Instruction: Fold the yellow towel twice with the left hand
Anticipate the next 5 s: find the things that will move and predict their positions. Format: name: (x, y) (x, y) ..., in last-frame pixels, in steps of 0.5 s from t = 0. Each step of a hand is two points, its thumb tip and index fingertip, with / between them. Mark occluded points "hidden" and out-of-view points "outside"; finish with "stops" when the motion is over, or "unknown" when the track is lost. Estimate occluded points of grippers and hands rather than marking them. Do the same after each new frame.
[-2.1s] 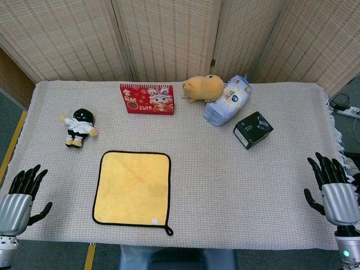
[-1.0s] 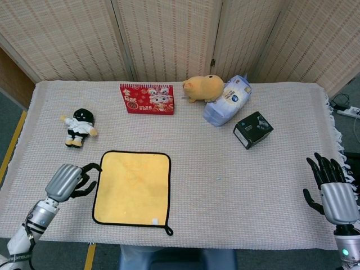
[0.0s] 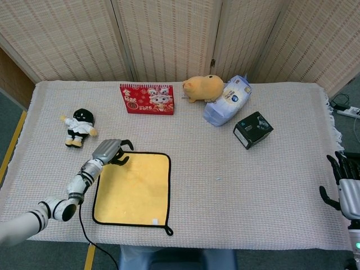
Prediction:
yellow towel with dark backing: (133, 189) (133, 189) (133, 189) (133, 189) (133, 190) (134, 191) (134, 198) (134, 203) (132, 206) stops
left robot hand: (128, 157)/(133, 150) (129, 157)/(132, 148) (132, 158)/(135, 150) (134, 159)/(135, 152) (134, 159)/(134, 155) (135, 164)/(134, 161) (134, 183)/(133, 180) (127, 204)/(126, 201) (130, 216)/(129, 213) (127, 223)/(127, 219) (126, 224)/(127, 215)
right robot hand: (321, 187)/(328, 156) (325, 187)/(332, 156) (325, 187)/(333, 155) (326, 187)/(334, 155) (326, 186)/(334, 155) (324, 188)/(331, 156) (320, 192)/(326, 160) (313, 196)/(318, 165) (310, 199)/(315, 167) stops

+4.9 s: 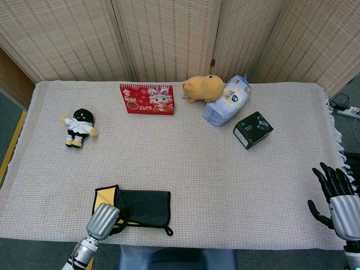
left robot hand: (126, 223)/(125, 220) (127, 227)/(135, 195) (121, 198)/(127, 189) (123, 189)/(131, 178) (125, 189)/(132, 181) (125, 190)/(132, 184) (123, 190)/(128, 188) (119, 190)/(122, 188) (105, 201)/(107, 199) (101, 212)/(106, 202) (92, 211)/(100, 184)

